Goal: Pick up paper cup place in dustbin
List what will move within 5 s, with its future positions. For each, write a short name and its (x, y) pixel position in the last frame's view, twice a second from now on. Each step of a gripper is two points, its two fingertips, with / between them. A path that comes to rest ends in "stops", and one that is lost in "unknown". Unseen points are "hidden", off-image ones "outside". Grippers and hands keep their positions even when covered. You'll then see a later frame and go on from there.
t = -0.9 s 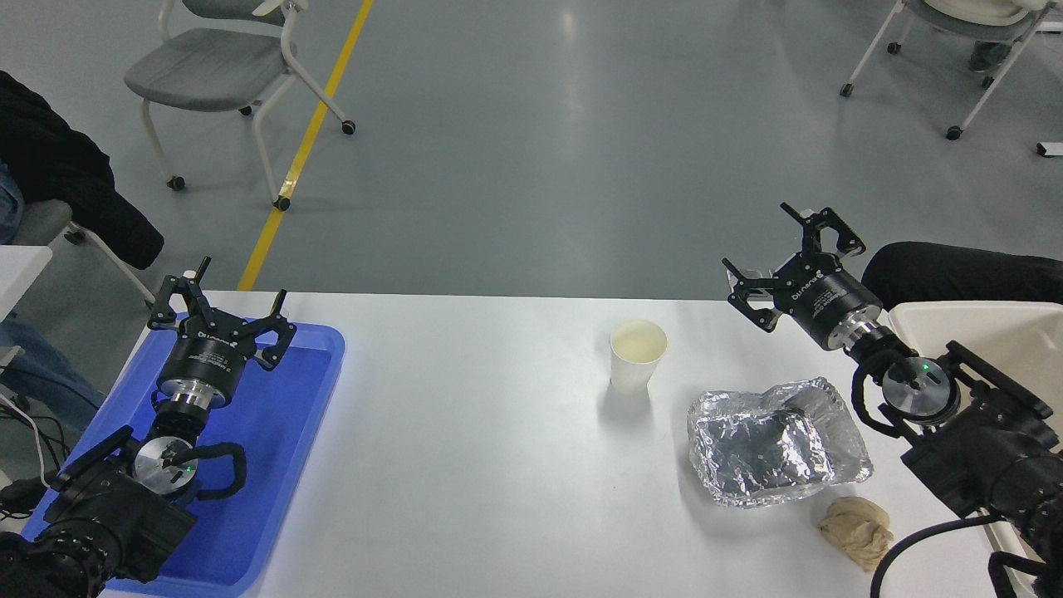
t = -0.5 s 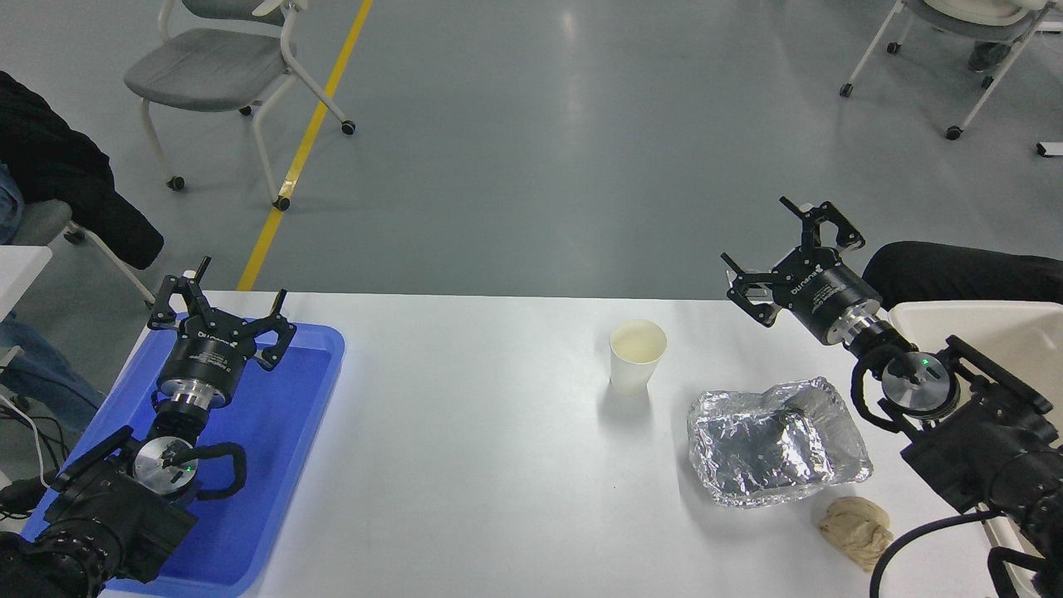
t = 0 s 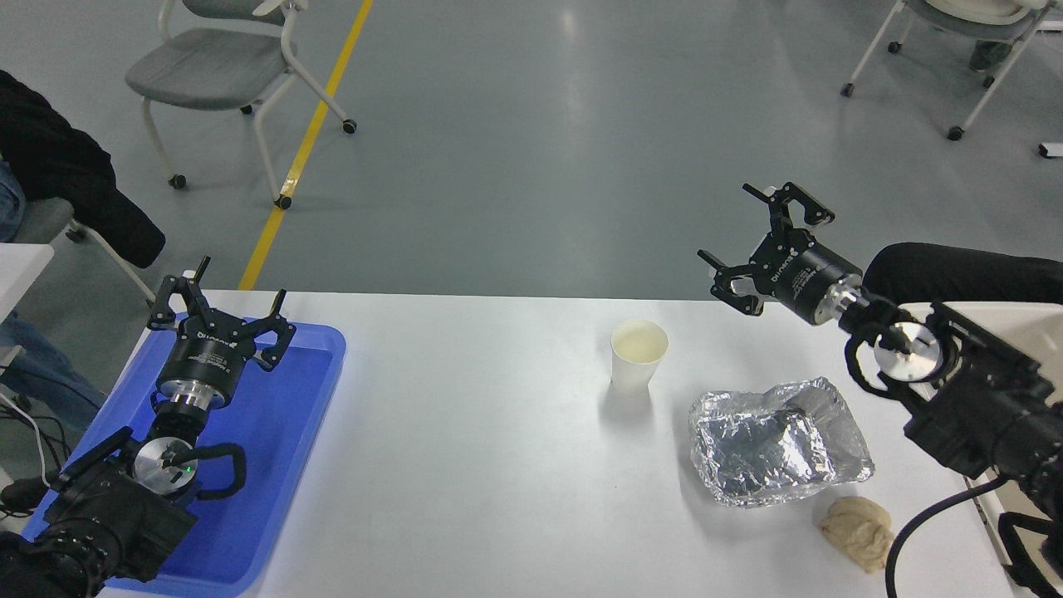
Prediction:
robot's right gripper: (740, 194)/(700, 254) (707, 158)/(711, 226) (692, 212)/(749, 246) (735, 318)/(812, 318) (795, 386)/(891, 379) (778, 374)/(877, 365) (675, 306)/(751, 298) (633, 320)/(698, 315) (636, 338)/(696, 338) (681, 353)/(681, 353) (665, 344)/(665, 344)

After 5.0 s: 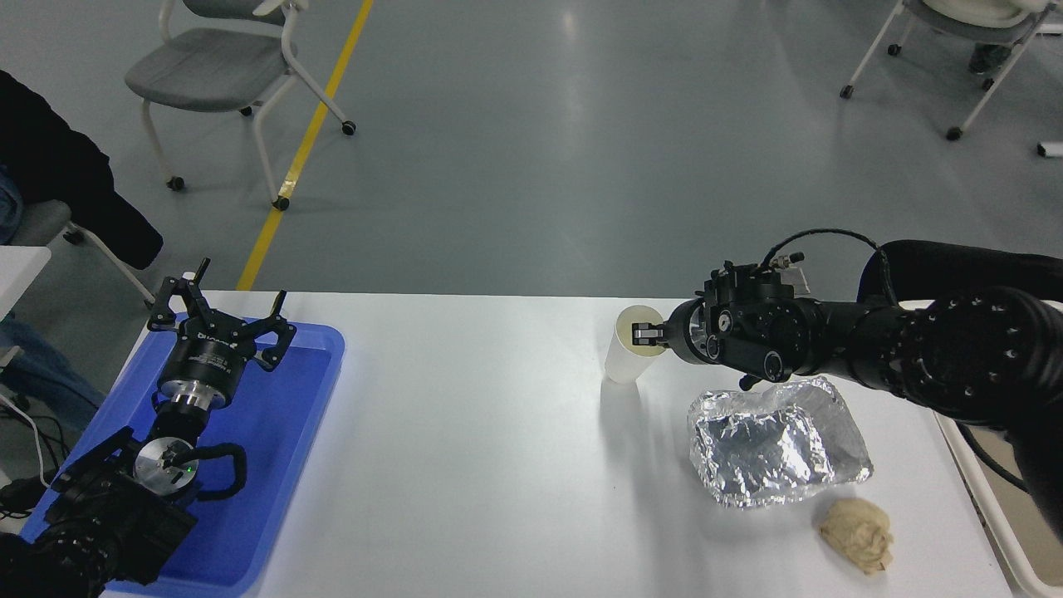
white paper cup: (633, 344) (644, 267) (701, 230) (944, 271) hidden (1051, 367) (1035, 392) hidden hidden hidden hidden
robot's right gripper: (662, 341)/(662, 341) (665, 259)/(665, 259) (730, 208)/(730, 208) (970, 197)/(970, 197) outside outside outside (1032, 401)/outside (1000, 366)/outside (897, 299)/(974, 311) (760, 350)/(840, 340)

